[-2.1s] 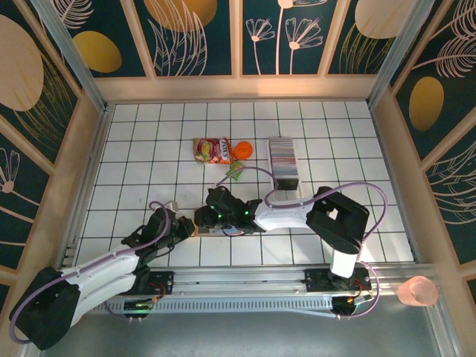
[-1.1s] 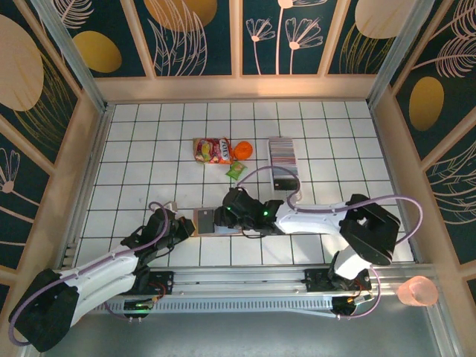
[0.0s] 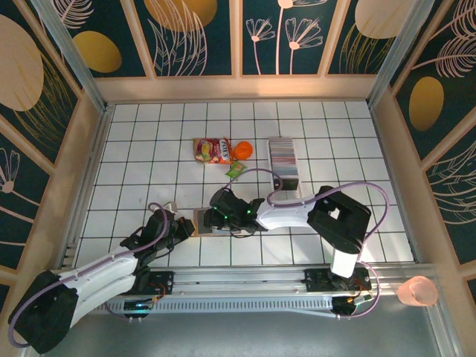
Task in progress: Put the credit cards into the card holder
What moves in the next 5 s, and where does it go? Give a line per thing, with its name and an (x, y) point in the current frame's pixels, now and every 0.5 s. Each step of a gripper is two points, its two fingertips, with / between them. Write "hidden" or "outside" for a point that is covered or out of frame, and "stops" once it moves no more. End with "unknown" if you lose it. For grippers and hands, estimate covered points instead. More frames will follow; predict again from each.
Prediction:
robot's left gripper: (193, 225)/(193, 225) (193, 225)/(193, 225) (192, 225)/(192, 225) (190, 227)/(190, 227) (185, 225)/(187, 224) (181, 224)/(193, 217) (181, 222)/(193, 215) (182, 221)/(194, 215) stops
robot's right gripper: (208, 221)/(220, 222) (199, 219)/(210, 221) (188, 216)/(197, 219) (170, 192)/(178, 195) (208, 143)/(219, 141) (273, 170)/(280, 148) (286, 182)/(285, 161) (284, 185)/(280, 164) (283, 184)/(280, 165) (284, 180)/(281, 166) (284, 180)/(282, 171)

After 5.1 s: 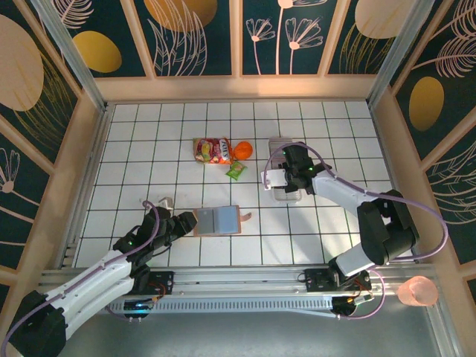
black credit card: (286, 185) (287, 187) (287, 196) (257, 205) (227, 215) (218, 219) (218, 220) (215, 221) (212, 221) (210, 221) (208, 221)
robot's right gripper: (284, 179)/(282, 171) (284, 176)/(283, 171) (274, 187)/(274, 187) (241, 193)/(241, 193) (222, 212)/(222, 212) (223, 212)/(223, 212) (223, 215)/(223, 215) (219, 216)/(219, 216) (216, 216)/(216, 216) (213, 215)/(213, 215) (210, 216)/(210, 216)

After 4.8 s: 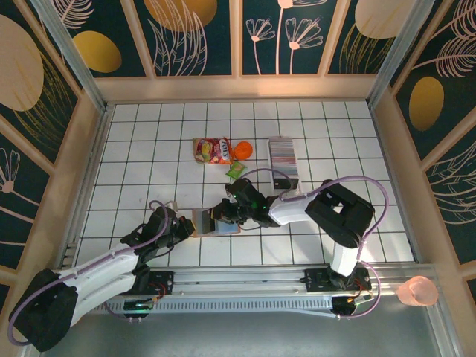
robot's right gripper: (213, 216)/(213, 216) (207, 217)/(211, 219) (211, 219)/(217, 220) (205, 220)/(211, 221) (207, 216)/(214, 216) (212, 221)/(218, 221) (207, 219)/(213, 219) (207, 218)/(214, 218) (224, 222)/(232, 222) (221, 225)/(231, 224) (211, 223)/(220, 224)

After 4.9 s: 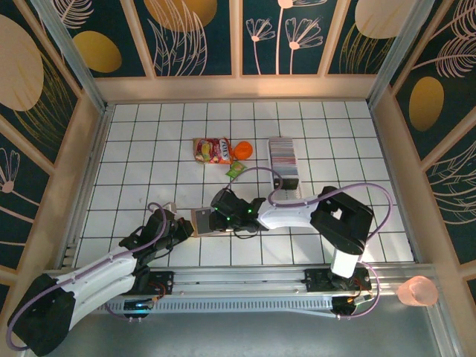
robot's left gripper: (191, 226)/(191, 226) (191, 227)/(191, 227) (190, 226)/(190, 226) (188, 226)/(188, 226) (188, 226)/(188, 226) (188, 226)/(188, 226) (188, 226)/(188, 226) (188, 226)/(188, 226) (188, 225)/(188, 225) (171, 218)/(171, 218) (153, 207)/(153, 207)
robot's right gripper: (213, 223)/(223, 223) (202, 223)/(212, 224) (188, 219)/(196, 220) (187, 198)/(195, 198) (223, 220)/(234, 221) (220, 224)/(231, 225) (207, 223)/(218, 224) (194, 221)/(204, 222) (187, 221)/(196, 223) (182, 220)/(190, 222) (169, 205)/(177, 208)

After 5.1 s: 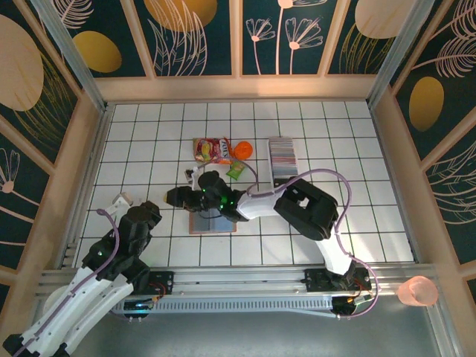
black credit card: (286, 184) (286, 184) (286, 184) (286, 184) (286, 184) (286, 185) (287, 187) (287, 189) (278, 196) (239, 198) (219, 214)
robot's left gripper: (151, 205)/(151, 204) (170, 208)/(178, 202) (183, 208)/(194, 202) (183, 212)/(195, 206) (186, 212)/(195, 208) (188, 212)/(195, 208) (190, 212)/(195, 210) (192, 212)/(196, 210) (192, 211)/(195, 209) (190, 213)/(193, 211) (189, 216)/(190, 215)
robot's right gripper: (166, 199)/(173, 201) (223, 137)/(233, 136) (281, 176)/(286, 156) (285, 189)/(283, 169) (285, 184)/(283, 169) (285, 180)/(284, 173) (286, 176)/(285, 172) (284, 179)/(284, 179) (265, 170)/(265, 170) (233, 204)/(233, 204) (221, 213)/(221, 213)

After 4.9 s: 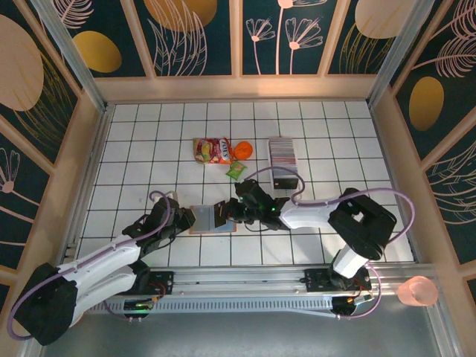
tan card holder with clear sleeves: (213, 219) (213, 219) (213, 219) (214, 219) (214, 219) (214, 219) (215, 219) (216, 219) (218, 219) (222, 218) (225, 218)
black credit card: (220, 214) (216, 216) (212, 217) (210, 218) (213, 218) (213, 218) (211, 218) (211, 218) (213, 218) stops
robot's left gripper: (190, 216)/(192, 215) (188, 218)/(188, 218) (188, 220)/(188, 220) (188, 220)/(188, 220) (188, 220)/(188, 220) (188, 220)/(188, 220) (189, 220)/(189, 220) (189, 220)/(189, 220) (189, 220)/(189, 220) (190, 220)/(190, 220) (200, 224)/(200, 224)
robot's right gripper: (222, 213)/(222, 213) (218, 216)/(218, 216) (215, 216)/(215, 216) (212, 217)/(212, 217) (208, 215)/(216, 217) (212, 217)/(221, 218) (206, 218)/(214, 218) (209, 218)/(218, 218) (208, 219)/(221, 219) (210, 219)/(225, 219) (212, 220)/(224, 219)

